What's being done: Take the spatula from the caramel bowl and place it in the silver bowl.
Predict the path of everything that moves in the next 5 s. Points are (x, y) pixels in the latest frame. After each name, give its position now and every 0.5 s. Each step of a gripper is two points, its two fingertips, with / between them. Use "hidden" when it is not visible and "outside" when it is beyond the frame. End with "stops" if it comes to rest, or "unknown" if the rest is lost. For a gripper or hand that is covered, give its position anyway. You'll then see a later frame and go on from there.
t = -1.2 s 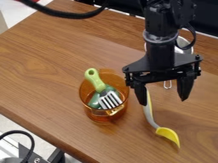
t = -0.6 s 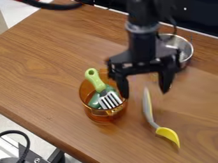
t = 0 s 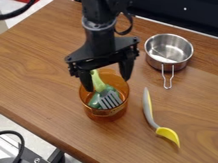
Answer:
green-handled grey spatula: (103, 91) (103, 91) (103, 91) (103, 91) (103, 91) (101, 90) (102, 80) (110, 67) (129, 61) (151, 57) (169, 56)
black robot gripper: (90, 91)/(126, 80) (89, 93)/(122, 81) (89, 95)/(121, 82) (89, 98)/(120, 86) (94, 100)/(117, 91) (97, 98)/(111, 92) (98, 88)/(112, 82) (107, 76)/(121, 70) (128, 69)/(140, 63) (151, 63)/(162, 58) (170, 61)/(180, 56)

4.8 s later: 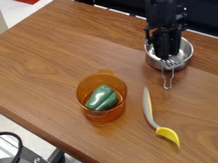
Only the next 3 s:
green-handled grey spatula: (163, 55) (178, 59) (185, 58) (186, 59) (188, 62) stops
silver bowl with wire handle: (169, 54) (169, 54) (169, 54) (169, 56) (171, 58) stops
black robot gripper: (164, 59)/(174, 55) (179, 63)/(187, 59) (185, 63)/(193, 58) (182, 63)/(193, 56) (176, 62)/(190, 52) (166, 57)/(183, 45) (147, 55)/(169, 44)

